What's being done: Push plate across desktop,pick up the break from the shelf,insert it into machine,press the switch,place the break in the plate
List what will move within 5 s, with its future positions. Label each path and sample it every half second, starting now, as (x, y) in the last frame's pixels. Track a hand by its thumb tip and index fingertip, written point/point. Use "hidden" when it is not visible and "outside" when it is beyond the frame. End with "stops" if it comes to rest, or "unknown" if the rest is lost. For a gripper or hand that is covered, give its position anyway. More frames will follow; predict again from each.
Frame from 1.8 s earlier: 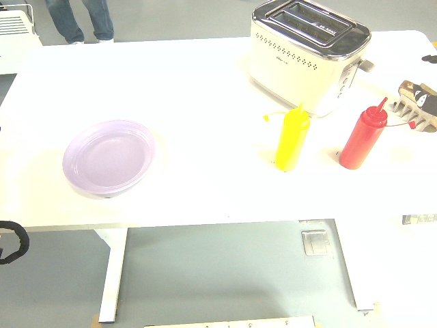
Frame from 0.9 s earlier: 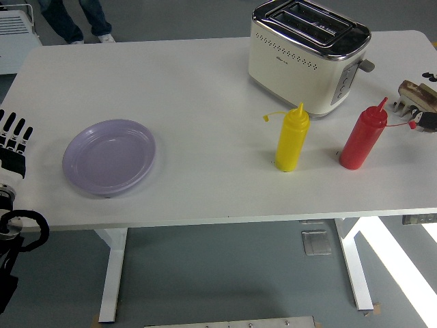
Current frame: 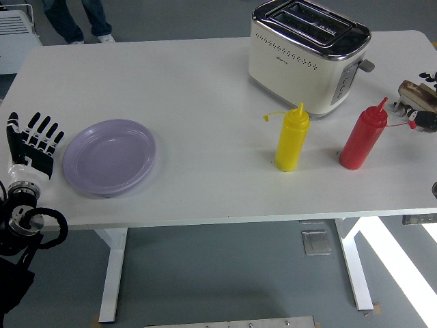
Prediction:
purple plate: (109, 157) (111, 156) (127, 153) (142, 152) (155, 154) (167, 158) (171, 160) (176, 163) stops
slice of bread: (420, 102) (420, 102) (420, 102) (420, 102) (420, 101) (421, 98) (419, 87) (417, 65) (413, 33) (404, 14) (382, 5)
left robot hand: (14, 113)/(38, 113) (30, 111)/(55, 111) (51, 108)/(74, 110) (70, 106)/(93, 109) (84, 106)/(107, 109) (96, 107)/(120, 111) (103, 108)/(127, 112) (109, 108)/(133, 113) (96, 104)/(120, 108) (47, 96)/(70, 98) (0, 96)/(15, 96)
right robot hand: (407, 107)/(419, 75) (410, 109)/(421, 79) (410, 107)/(419, 83) (412, 104)/(419, 87) (419, 100)/(422, 87) (424, 94)/(429, 83) (427, 80)/(432, 70) (429, 56)/(434, 46) (433, 20)/(436, 12) (428, 3)/(431, 0) (405, 0)/(411, 0)

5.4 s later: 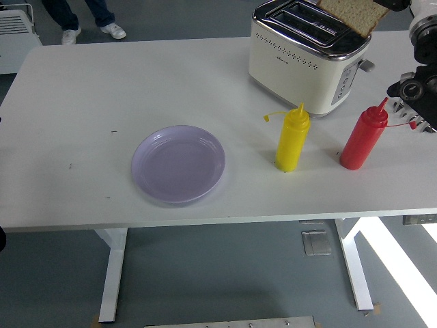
slice of bread: (355, 6) (330, 5) (317, 11) (314, 17) (311, 20) stops
right robot hand: (376, 0)/(382, 0) (347, 0)/(355, 0) (326, 0)/(334, 0) (318, 3)/(326, 0) (314, 8)/(322, 1) (309, 18)/(318, 3) (303, 18)/(315, 3) (336, 4)/(347, 0) (380, 23)/(380, 18) (404, 58)/(393, 45) (384, 71)/(371, 62)

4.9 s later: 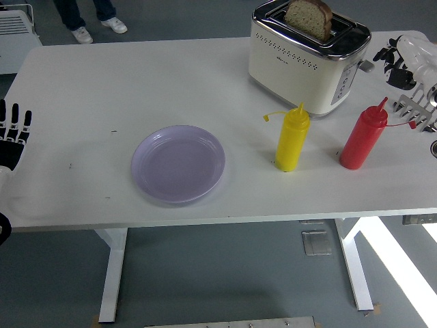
slice of bread: (308, 21) (308, 22) (306, 32) (304, 40) (305, 38) (306, 30) (308, 21) stops
gray toaster lever: (367, 66) (366, 67) (361, 77) (357, 85) (358, 83) (362, 75) (367, 66) (367, 66) (367, 66) (367, 66) hidden
right robot hand: (386, 70)/(374, 60) (376, 74)/(361, 68) (369, 83)/(356, 76) (363, 93)/(352, 84) (364, 91)/(353, 83) (374, 73)/(363, 65) (392, 24)/(382, 14) (354, 4)/(354, 0) (327, 2)/(329, 0) (311, 4)/(315, 0) (304, 12)/(311, 0)

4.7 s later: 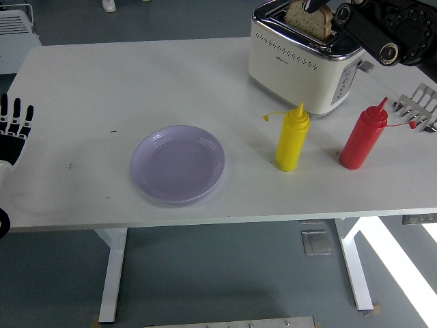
slice of bread: (308, 21) (308, 21) (308, 21) (307, 21) (306, 14) (309, 5) (307, 0) (269, 13) (201, 64) (170, 122) (175, 146)
right robot hand: (305, 7)/(311, 0) (303, 15)/(311, 1) (304, 20)/(313, 2) (307, 18)/(313, 2) (307, 7)/(313, 0) (313, 2)/(320, 0) (315, 0)/(321, 0) (284, 1)/(287, 0) (218, 34)/(216, 25) (178, 97)/(176, 77) (180, 122)/(177, 105)

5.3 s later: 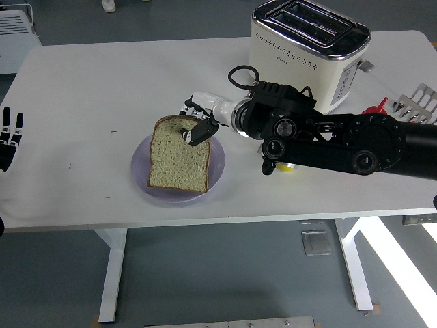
purple plate: (178, 164) (182, 166) (185, 169) (180, 178) (177, 181) stops
slice of bread: (180, 154) (180, 160) (180, 165) (179, 172) (178, 173) (175, 173) (174, 172) (175, 173) (177, 175) stops
left robot hand: (0, 111)/(0, 103) (0, 111)/(0, 104) (0, 111)/(0, 103) (0, 113)/(0, 106) (0, 116)/(0, 110) (0, 117)/(0, 110) (0, 119)/(0, 111) (0, 122)/(0, 114) (0, 120)/(0, 113) (0, 112)/(0, 105) (0, 106)/(0, 99)
right robot hand: (184, 132)/(180, 115) (184, 137)/(182, 121) (184, 141)/(181, 126) (182, 149)/(177, 133) (179, 151)/(176, 135) (175, 152)/(174, 135) (174, 151)/(171, 134) (169, 145)/(169, 130) (169, 122)/(170, 109) (183, 68)/(185, 57) (252, 21)/(250, 8)

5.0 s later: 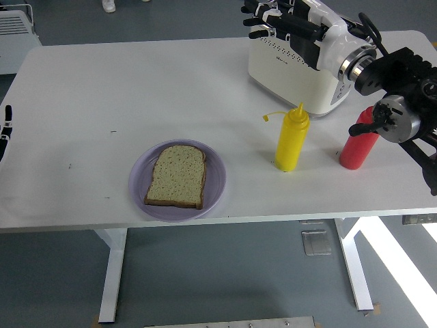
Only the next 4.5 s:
left robot hand: (0, 107)/(0, 99) (0, 103)/(0, 96) (0, 94)/(0, 87) (0, 91)/(0, 82) (0, 94)/(0, 84) (0, 94)/(0, 85) (0, 96)/(0, 87) (0, 97)/(0, 88) (0, 96)/(0, 87) (0, 93)/(0, 83)
right robot hand: (244, 23)/(242, 9) (358, 1)/(354, 1) (432, 3)/(414, 0) (436, 36)/(434, 10) (436, 56)/(434, 33) (436, 61)/(433, 37) (436, 63)/(432, 39) (436, 64)/(432, 41) (436, 63)/(432, 41) (436, 61)/(432, 38)

